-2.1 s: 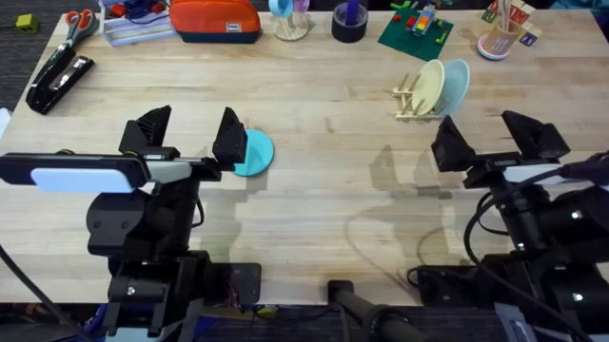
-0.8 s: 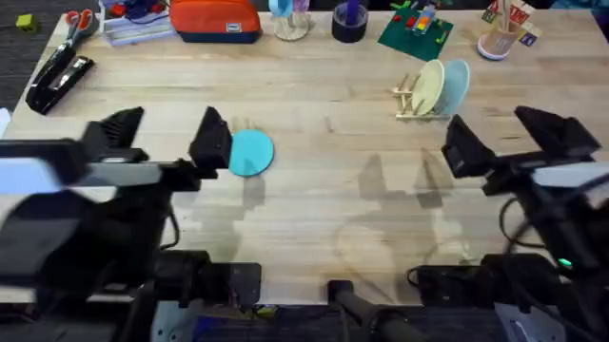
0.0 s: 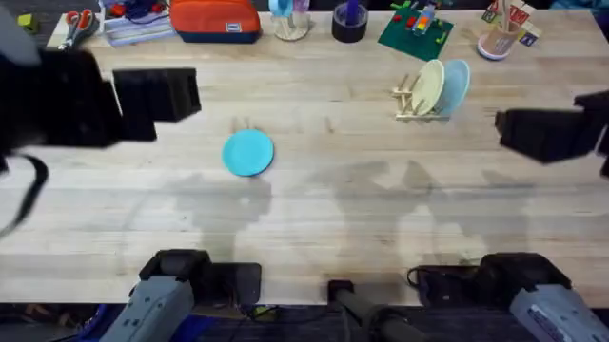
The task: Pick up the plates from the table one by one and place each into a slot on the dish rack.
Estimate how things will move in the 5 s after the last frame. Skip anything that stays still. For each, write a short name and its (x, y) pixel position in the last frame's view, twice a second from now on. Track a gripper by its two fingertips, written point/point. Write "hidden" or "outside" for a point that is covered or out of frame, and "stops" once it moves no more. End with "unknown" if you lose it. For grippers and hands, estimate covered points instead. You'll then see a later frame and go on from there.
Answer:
left gripper: (190, 103)/(199, 95) (209, 92)/(217, 76) (219, 105)/(229, 85) (210, 108)/(217, 92) (213, 108)/(218, 94) (219, 113)/(224, 102) (221, 128)/(225, 123) (232, 143)/(236, 139) (226, 144)/(229, 140) (223, 144)/(226, 141) (229, 150)/(232, 147)
right gripper: (501, 130)/(496, 120) (501, 89)/(492, 90) (488, 85)/(481, 89) stops

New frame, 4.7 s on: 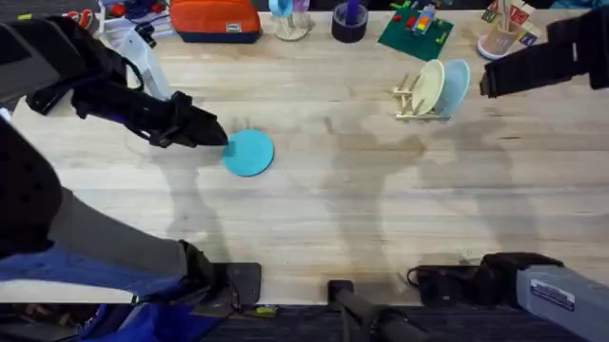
turquoise plate: (248, 153) (247, 151) (246, 150) (250, 146) (255, 142) stops
left gripper: (225, 144)/(227, 142) (231, 153)/(235, 150) (232, 152)/(236, 149) (236, 149)/(240, 147) (240, 147)/(244, 145) stops
right gripper: (488, 85)/(481, 89) (488, 85)/(481, 89) (488, 85)/(481, 89) (475, 81)/(466, 89) (463, 77)/(452, 88) (424, 73)/(427, 87) (347, 83)/(374, 93) (292, 108)/(321, 113) (275, 120)/(304, 122) (259, 128)/(288, 129) (249, 125)/(279, 129)

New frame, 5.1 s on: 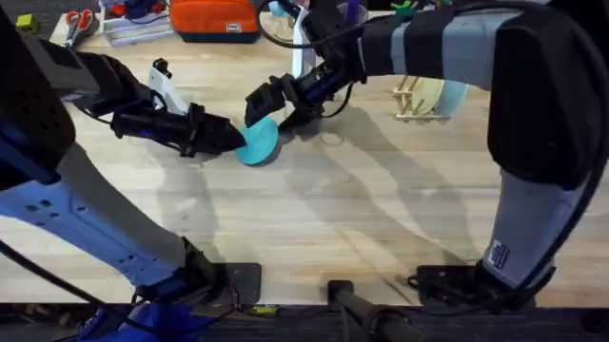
turquoise plate: (257, 140) (257, 140) (257, 140) (257, 140) (255, 139) (255, 140) (265, 133) (308, 101) (370, 63) (405, 54) (440, 45)
left gripper: (243, 145)/(246, 143) (243, 145)/(246, 143) (243, 145)/(246, 143) (243, 145)/(246, 143) (242, 145)/(245, 143) (242, 145)/(245, 143) (219, 122)/(222, 119) (199, 116)/(201, 112) (184, 126)/(177, 123) (195, 127)/(190, 122) (207, 127)/(202, 122)
right gripper: (247, 123)/(278, 129) (240, 118)/(276, 132) (235, 121)/(274, 135) (230, 124)/(272, 138) (252, 138)/(261, 139) (252, 139)/(261, 140) (263, 132)/(269, 133) (304, 101)/(311, 102) (362, 66)/(368, 68) (396, 56)/(403, 59) (430, 46)/(437, 50)

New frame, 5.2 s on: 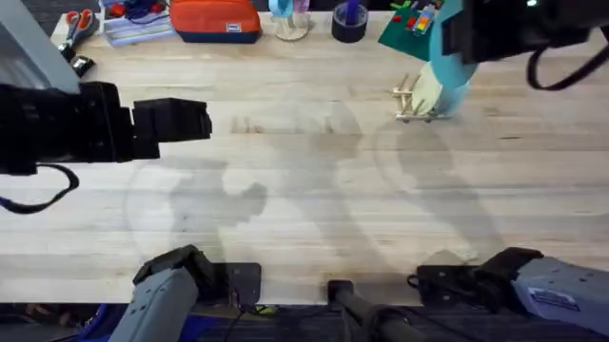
turquoise plate: (454, 42) (479, 35) (475, 38) (484, 42) (478, 44) (459, 45) (443, 53) (437, 60) (438, 58) (436, 55) (431, 60)
right gripper: (443, 42)/(451, 47) (469, 33)/(476, 38) (467, 36)/(475, 41) (477, 43)/(484, 46) (471, 46)/(479, 49) (452, 46)/(460, 49) (435, 52)/(443, 55) (429, 60)/(437, 62) (430, 58)/(438, 60) (428, 55)/(436, 57) (424, 59)/(431, 61)

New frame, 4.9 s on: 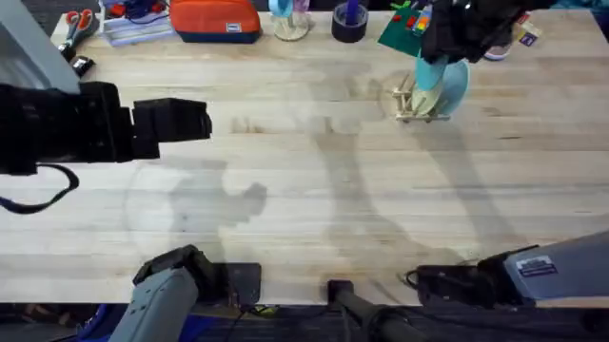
turquoise plate: (432, 59) (429, 64) (427, 68) (425, 72) (424, 77) (421, 83) (418, 88) stops
right gripper: (424, 58)/(432, 60) (421, 63)/(429, 65) (419, 67)/(427, 69) (418, 71)/(425, 73) (417, 74)/(425, 76) (416, 75)/(428, 77) (415, 76)/(433, 78) (417, 72)/(439, 76) (419, 67)/(452, 71) (423, 74)/(492, 75) (443, 97)/(522, 97)

